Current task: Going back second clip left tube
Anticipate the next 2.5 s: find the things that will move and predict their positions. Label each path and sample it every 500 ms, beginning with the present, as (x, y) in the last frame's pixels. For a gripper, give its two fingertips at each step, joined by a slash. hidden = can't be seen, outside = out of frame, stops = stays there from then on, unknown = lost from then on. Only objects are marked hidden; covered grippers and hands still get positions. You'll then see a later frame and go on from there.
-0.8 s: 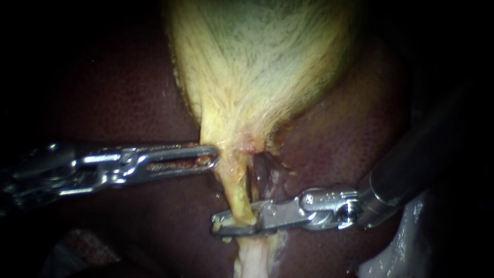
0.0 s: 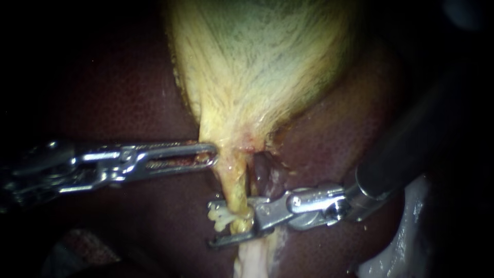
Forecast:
left gripper: (216, 151)/(215, 158) (215, 151)/(215, 158) (214, 151)/(213, 158) (213, 150)/(212, 157) (218, 148)/(218, 155) (228, 147)/(227, 154)
right gripper: (208, 205)/(209, 244) (207, 198)/(211, 242) (231, 192)/(228, 239) (260, 178)/(256, 226) (290, 157)/(291, 205) (299, 151)/(302, 199)

